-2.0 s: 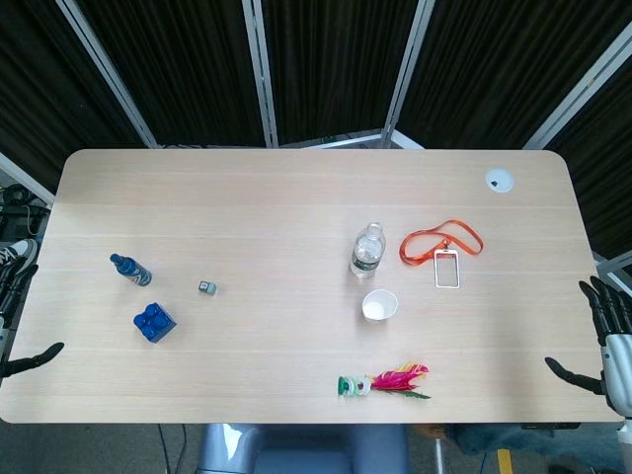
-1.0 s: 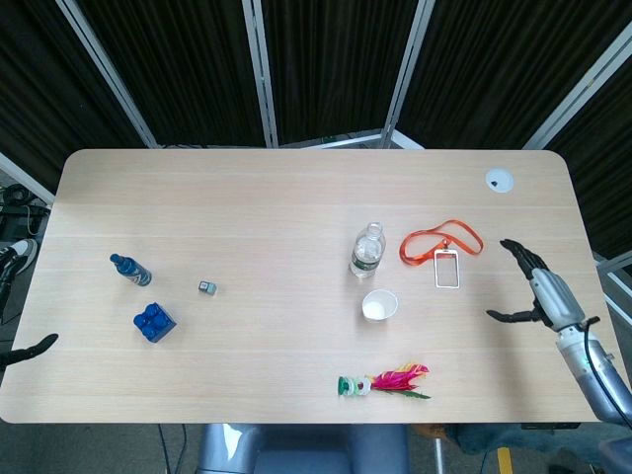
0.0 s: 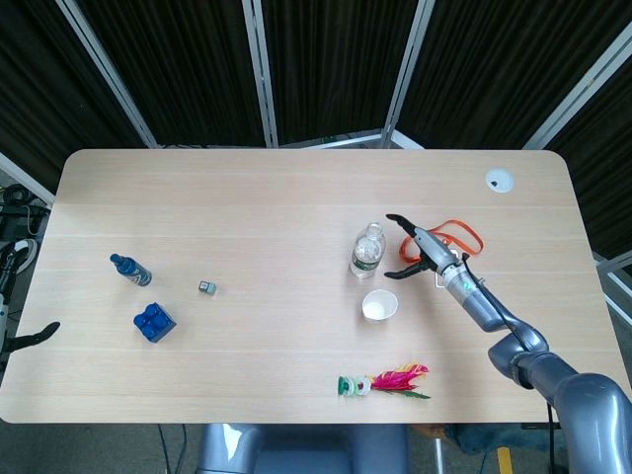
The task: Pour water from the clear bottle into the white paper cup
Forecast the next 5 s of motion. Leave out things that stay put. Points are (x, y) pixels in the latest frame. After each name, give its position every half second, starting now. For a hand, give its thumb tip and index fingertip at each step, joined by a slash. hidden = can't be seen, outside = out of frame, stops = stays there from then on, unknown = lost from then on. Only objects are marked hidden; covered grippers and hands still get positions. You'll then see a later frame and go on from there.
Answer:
clear plastic water bottle: (367, 251) (367, 251) (366, 250) (364, 247) (366, 243) (393, 225) (433, 249) (442, 277) (438, 281) (440, 274) (439, 276)
left robot hand: (59, 323)/(28, 248) (57, 321)/(24, 247) (57, 319)/(23, 246) (55, 318)/(21, 244) (55, 317)/(22, 243) (60, 319)/(30, 244) (69, 323)/(41, 245) stops
right robot hand: (384, 275)/(386, 215) (363, 271)/(366, 212) (349, 266)/(352, 215) (343, 263)/(344, 228) (345, 253)/(353, 228) (371, 236)/(383, 209) (416, 262)/(422, 228) (434, 295)/(431, 258) (432, 298)/(424, 262) stops

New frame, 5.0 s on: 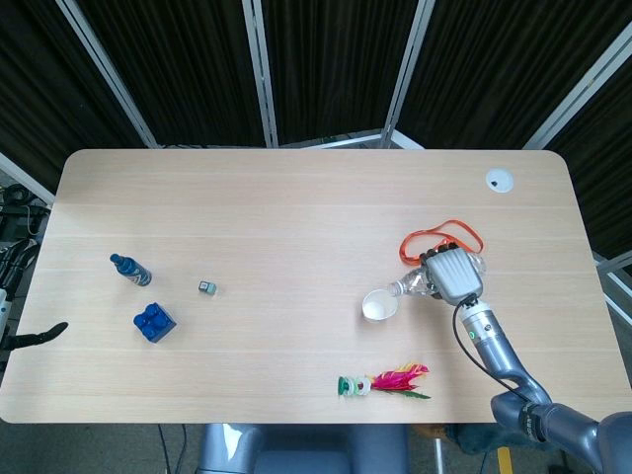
clear plastic water bottle: (439, 276) (442, 274) (443, 272) (443, 272) (443, 272) (443, 272) (441, 274) (432, 270) (424, 278) (416, 281) (417, 280)
left robot hand: (67, 324)/(39, 245) (67, 324)/(39, 245) (67, 324)/(39, 245) (67, 324)/(39, 245) (67, 324)/(39, 245) (67, 324)/(39, 245) (67, 324)/(39, 245) (68, 325)/(41, 246) (71, 327)/(46, 249) (74, 328)/(51, 250) (74, 328)/(51, 250)
right robot hand: (432, 295)/(421, 260) (433, 293)/(423, 258) (434, 292)/(423, 257) (434, 292)/(423, 257) (434, 292)/(423, 257) (434, 292)/(423, 256) (433, 292)/(424, 256) (414, 282)/(420, 252) (400, 284)/(412, 258) (394, 283)/(402, 265) (394, 280)/(402, 264)

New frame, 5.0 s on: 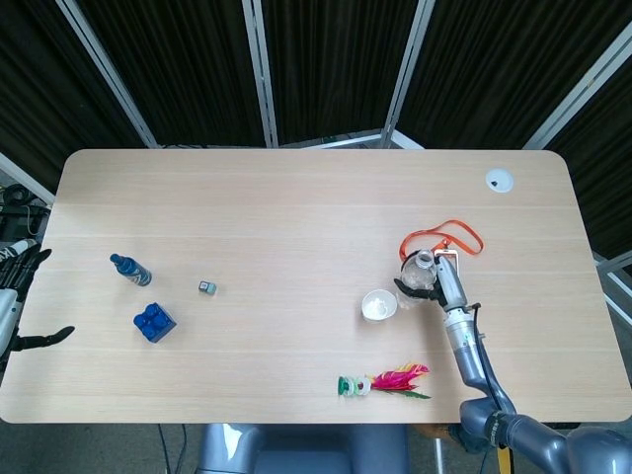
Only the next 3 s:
clear plastic water bottle: (417, 280) (418, 281) (422, 284) (425, 292) stops
right robot hand: (394, 279)/(402, 265) (396, 284)/(403, 261) (398, 288)/(407, 259) (405, 298)/(417, 254) (414, 309)/(429, 247) (459, 318)/(468, 252) (494, 330)/(515, 260)

